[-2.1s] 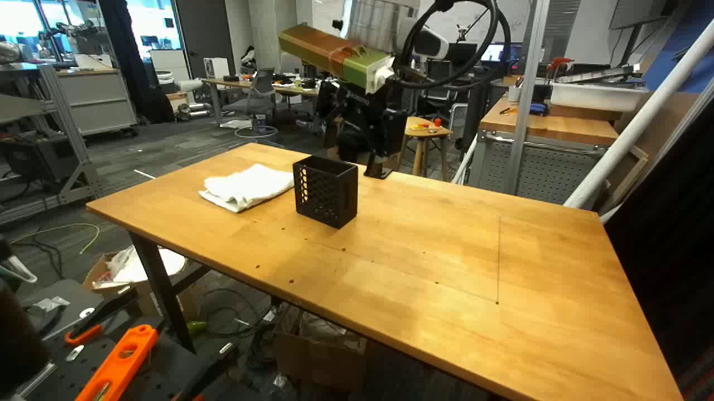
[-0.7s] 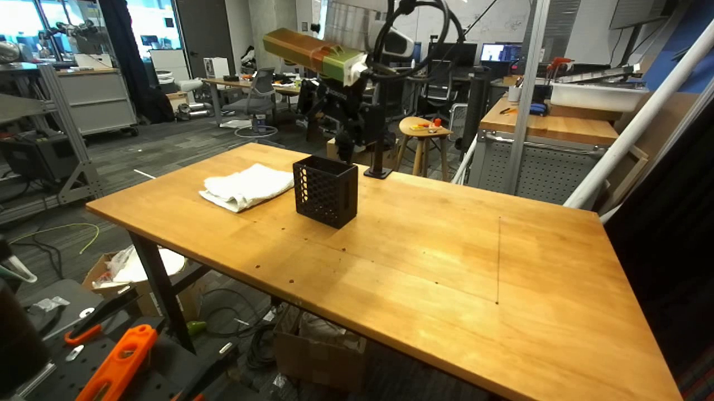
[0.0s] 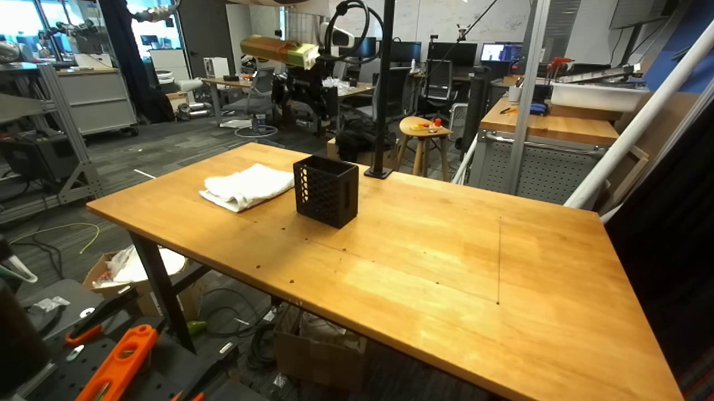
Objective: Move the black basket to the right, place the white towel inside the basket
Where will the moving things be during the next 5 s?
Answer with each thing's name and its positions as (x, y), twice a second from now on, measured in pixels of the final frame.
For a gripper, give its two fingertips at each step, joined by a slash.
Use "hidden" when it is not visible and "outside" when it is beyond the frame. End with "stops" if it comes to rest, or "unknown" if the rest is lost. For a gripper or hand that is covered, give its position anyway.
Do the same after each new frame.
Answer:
white towel: (248, 187) (248, 187) (248, 187) (248, 187) (248, 188) (247, 188) (242, 186) (237, 183) (237, 176) (247, 164) (281, 146)
gripper: (321, 137)/(289, 128) (305, 130)/(278, 123) (285, 138)/(263, 132) (261, 150)/(240, 144) (263, 170)/(242, 163) (266, 192)/(246, 184) (256, 191)/(246, 187) (245, 183)/(245, 183) (241, 173)/(241, 173) (250, 159)/(250, 159) (287, 144)/(287, 144)

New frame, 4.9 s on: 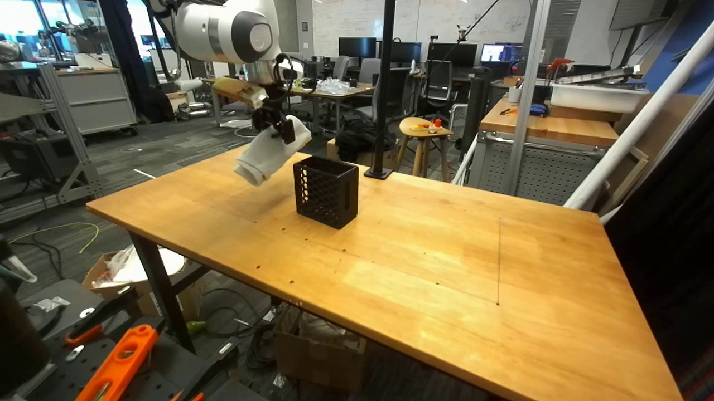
white towel: (272, 150) (306, 135) (325, 135) (323, 145) (322, 160) (316, 165) (315, 168) (319, 170) stops
gripper: (276, 148)/(276, 148) (314, 136)/(314, 136) (333, 132)/(333, 132) (328, 142)/(328, 142) (330, 158)/(330, 158) (319, 169)/(319, 169) (315, 169)/(315, 169) (322, 175)/(322, 175) (324, 179)/(324, 179) (326, 182)/(319, 179) (331, 181)/(312, 171)

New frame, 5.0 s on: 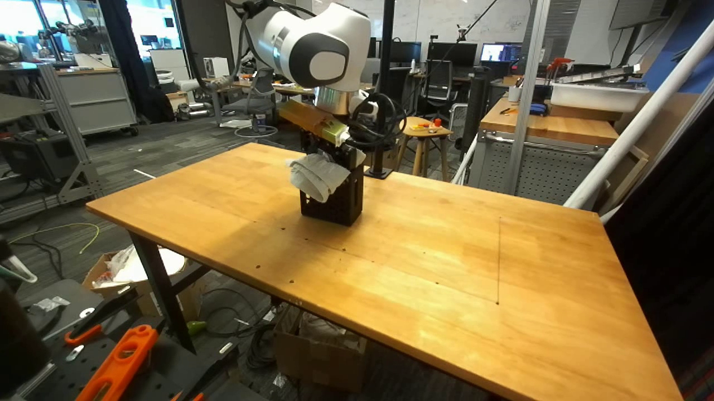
white towel: (324, 172) (316, 168) (310, 169) (309, 169) (310, 168) (310, 167) (311, 165) (311, 164) (309, 164) (306, 165) (303, 166)
black perforated basket: (331, 190) (324, 187) (319, 186) (318, 185) (318, 185) (318, 185) (319, 185) (319, 185) (317, 185) stops
gripper: (331, 181)/(312, 171) (324, 176)/(312, 170) (315, 170)/(310, 168) (314, 169)/(309, 166) (323, 162)/(303, 156) (317, 157)/(314, 156) (318, 145)/(316, 145) (313, 147)/(312, 147) (310, 159)/(309, 158) (301, 174)/(300, 174) (303, 175)/(297, 173)

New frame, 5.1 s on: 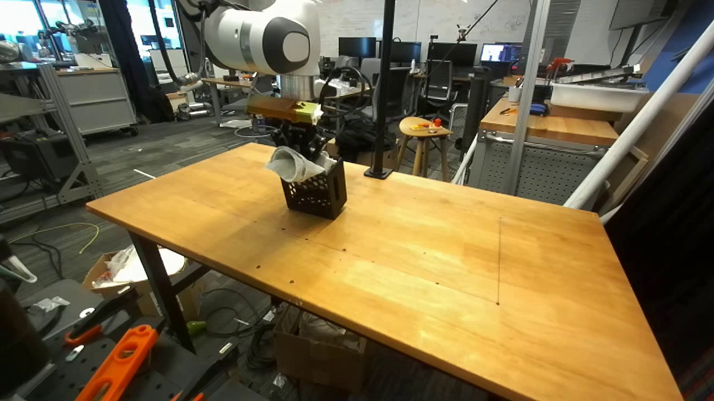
gripper: (305, 175)/(296, 173) (318, 170)/(301, 167) (313, 153)/(313, 153) (310, 144)/(309, 144) (313, 143)/(300, 141) (315, 137)/(298, 136) (309, 126)/(308, 126) (306, 134)/(306, 134) (312, 146)/(312, 146) (319, 155)/(319, 155) (311, 162)/(310, 162)

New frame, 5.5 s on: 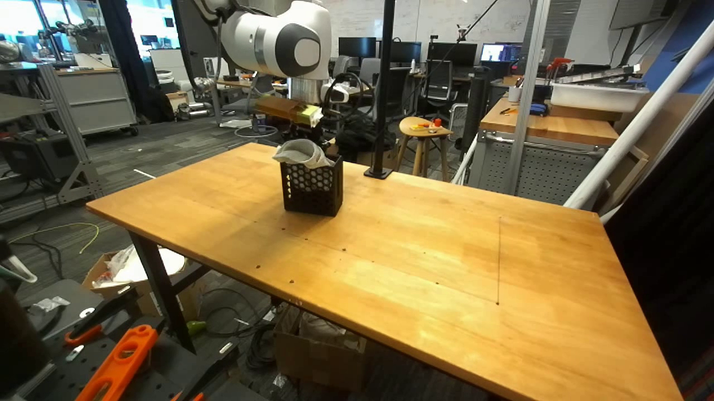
gripper: (305, 174)/(305, 173) (306, 185)/(306, 184) (309, 175)/(309, 175) (311, 157)/(311, 157) (314, 138)/(314, 138) (306, 132)/(306, 132) (298, 138)/(297, 138) (299, 145)/(298, 145) (308, 149)/(307, 149) (315, 153)/(315, 153) (318, 150)/(317, 150)

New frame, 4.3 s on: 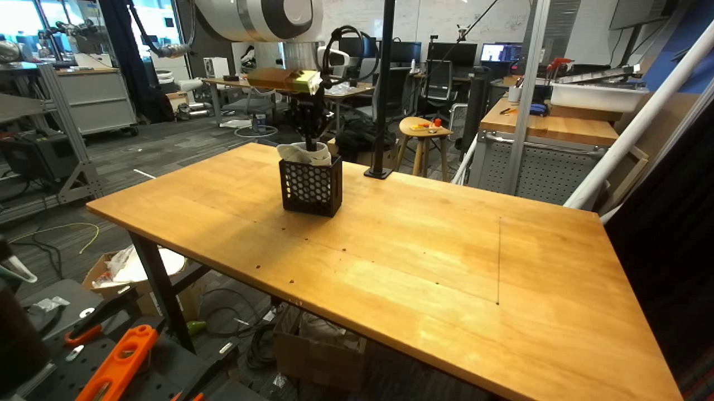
gripper: (313, 153)/(313, 153) (318, 150)/(317, 150) (317, 154)/(316, 154) (315, 161)/(314, 161) (308, 171)/(307, 171) (305, 175)/(305, 175) (308, 163)/(307, 163) (308, 143)/(308, 143) (304, 148)/(303, 148) (301, 159)/(300, 159) (300, 166)/(299, 166)

